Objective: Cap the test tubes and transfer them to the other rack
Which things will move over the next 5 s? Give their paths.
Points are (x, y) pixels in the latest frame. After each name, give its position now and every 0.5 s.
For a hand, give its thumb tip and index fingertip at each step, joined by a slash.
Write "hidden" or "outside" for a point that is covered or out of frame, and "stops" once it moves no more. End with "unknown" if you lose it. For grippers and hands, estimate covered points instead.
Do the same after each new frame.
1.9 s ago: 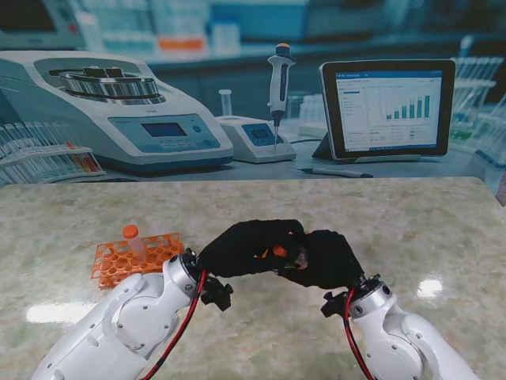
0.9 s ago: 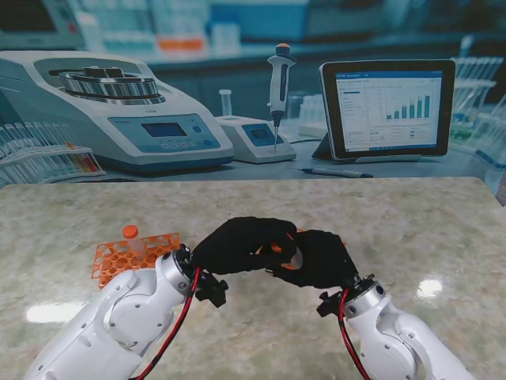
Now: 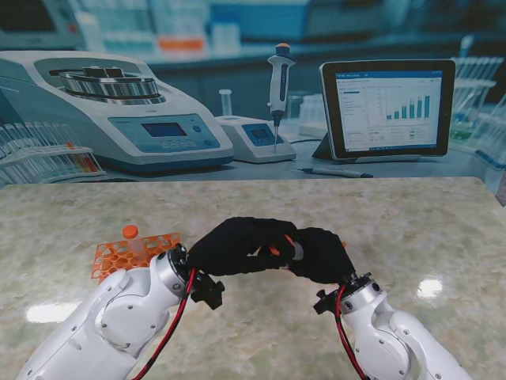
clear test tube with orange cap: (289, 251) (289, 250) (289, 252) (289, 254) (289, 255) (288, 257) (283, 255) (278, 253) (272, 250) (265, 249) (256, 249)
left robot hand: (285, 260)/(292, 252) (285, 259)/(292, 252) (285, 262)/(294, 256) (286, 265)/(297, 260) (285, 264)/(295, 259) (283, 262)/(292, 256) (275, 259)/(283, 252) (267, 256)/(275, 248) (261, 252)/(268, 245) (255, 251)/(262, 243) (248, 250)/(254, 242)
right robot hand: (283, 264)/(285, 241) (285, 262)/(285, 241) (285, 263)/(286, 243) (285, 265)/(286, 244) (280, 267)/(284, 245) (275, 270)/(281, 245) (267, 270)/(274, 242) (265, 270)/(270, 241) (265, 271)/(267, 240) stops

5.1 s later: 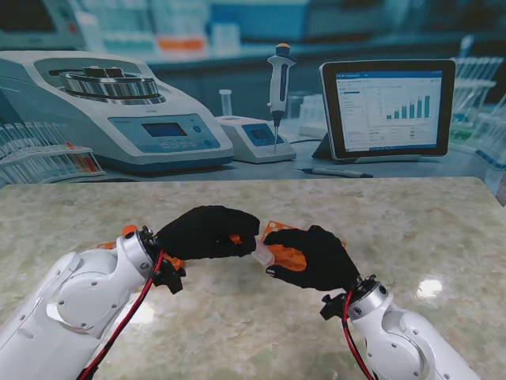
clear test tube with orange cap: (254, 249) (246, 249) (234, 249) (222, 250) (210, 249) (199, 246) (190, 245) (183, 245) (178, 244) (170, 243) (163, 244)
left robot hand: (247, 250)/(253, 242) (240, 250)/(246, 243) (228, 250)/(235, 243) (217, 250)/(224, 244) (206, 249)/(213, 243) (195, 248)/(203, 241) (186, 246)/(194, 240) (180, 244)/(188, 239) (175, 243)/(183, 239) (167, 243)/(175, 238) (160, 244)/(168, 238)
right robot hand: (266, 272)/(265, 241) (267, 272)/(265, 241) (264, 273)/(260, 245) (260, 275)/(254, 249) (253, 272)/(247, 248) (242, 261)/(237, 241) (236, 250)/(231, 234) (233, 246)/(228, 234) (232, 242)/(229, 232) (243, 237)/(240, 228) (252, 238)/(249, 229)

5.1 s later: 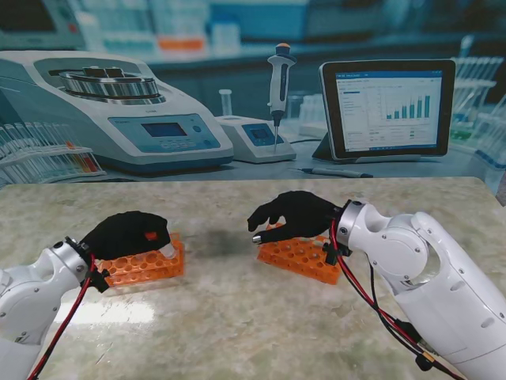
right robot hand: (253, 239)/(251, 230) (256, 241)/(253, 232) (257, 242)/(254, 233) (258, 243)/(256, 233) (259, 244)/(257, 234) (259, 245)/(257, 234) (260, 245)/(258, 235) (261, 246)/(258, 236) stops

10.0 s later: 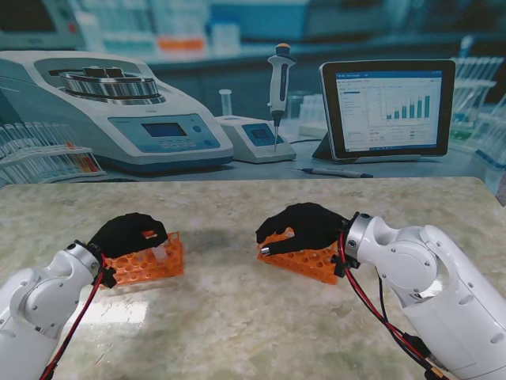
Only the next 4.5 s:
clear test tube with orange cap: (155, 244) (161, 241) (161, 247) (162, 251) (163, 252) (164, 251) (164, 251) hidden (164, 251) (164, 251)
left robot hand: (156, 241)/(164, 237) (162, 240)/(171, 235) (165, 247)/(171, 245) (169, 254)/(173, 253) (171, 254)/(177, 250) (171, 249)/(180, 241) (185, 242)/(194, 229) (211, 239)/(221, 221) (237, 239)/(245, 221) (248, 249)/(254, 232)
right robot hand: (261, 251)/(259, 242) (263, 250)/(260, 241) (263, 251)/(260, 242) (263, 251)/(261, 242) (264, 252)/(262, 242) (266, 250)/(264, 242) (275, 251)/(272, 241) (293, 258)/(289, 245) (307, 269)/(303, 253) (316, 278)/(313, 262)

